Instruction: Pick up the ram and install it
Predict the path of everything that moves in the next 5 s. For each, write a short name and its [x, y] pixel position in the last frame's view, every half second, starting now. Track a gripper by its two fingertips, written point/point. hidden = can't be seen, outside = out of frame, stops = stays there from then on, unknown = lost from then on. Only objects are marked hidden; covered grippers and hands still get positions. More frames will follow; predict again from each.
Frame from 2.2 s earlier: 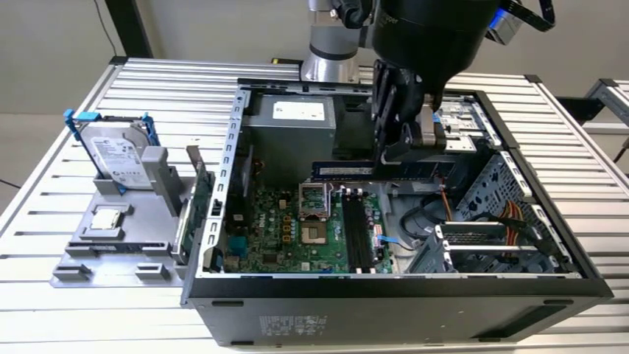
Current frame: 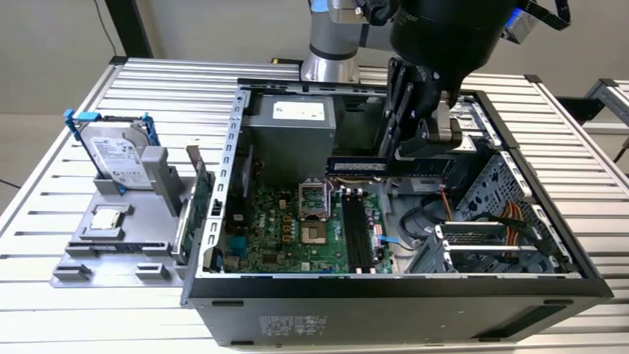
blue RAM stick: [390, 167] [392, 165] [393, 163] [394, 160] [394, 159] [394, 159] [394, 158] stops
gripper: [393, 167]/[393, 167] [396, 166]/[396, 166] [397, 163]/[397, 163] [397, 161]/[397, 161] [397, 160]/[397, 160] [397, 160]/[397, 160] [398, 159]/[398, 159] [399, 158]/[399, 158] stops

